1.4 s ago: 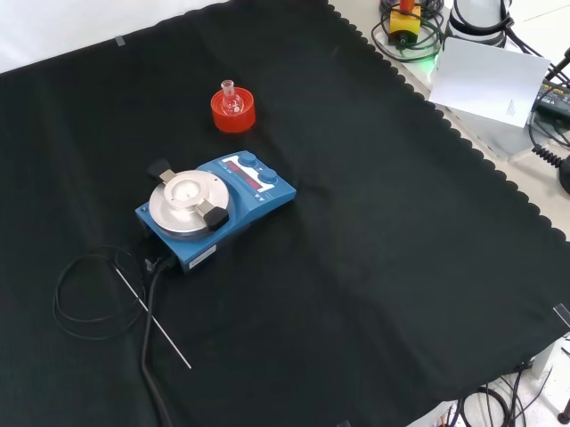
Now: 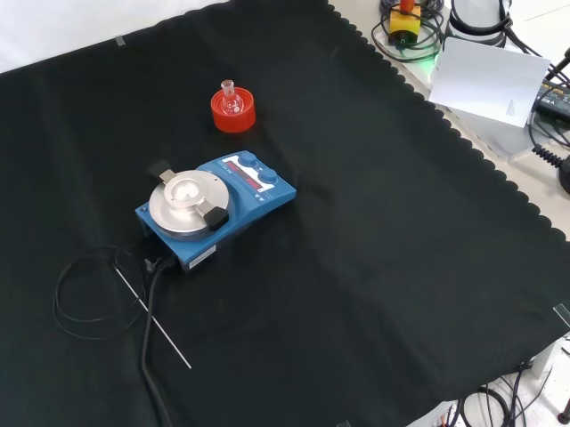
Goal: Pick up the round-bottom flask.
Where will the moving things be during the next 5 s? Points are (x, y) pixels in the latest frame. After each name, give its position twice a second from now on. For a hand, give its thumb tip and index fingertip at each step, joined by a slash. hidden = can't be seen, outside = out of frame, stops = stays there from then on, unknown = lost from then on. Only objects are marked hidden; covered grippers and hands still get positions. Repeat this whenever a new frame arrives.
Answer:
white five-fingered robot hand: outside outside (307, 0)/(255, 15) (303, 0)/(250, 24) (302, 12)/(248, 51) (299, 25)/(244, 68) (292, 38)/(240, 78) (289, 46)/(239, 85) (291, 51)/(241, 88) (290, 55)/(241, 92) (288, 57)/(239, 93)

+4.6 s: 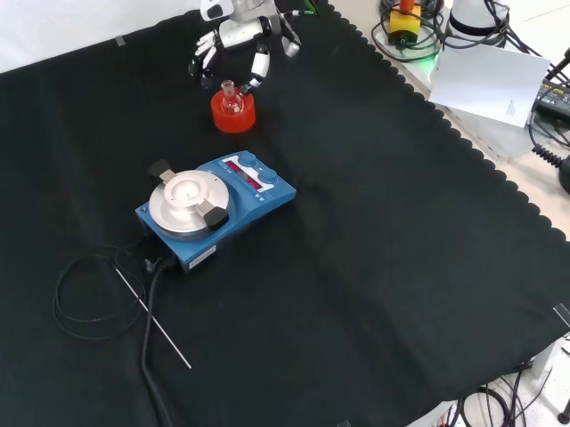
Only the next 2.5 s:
small glass round-bottom flask: (232, 101) (232, 101) (232, 101) (231, 101) (230, 101) (227, 90)

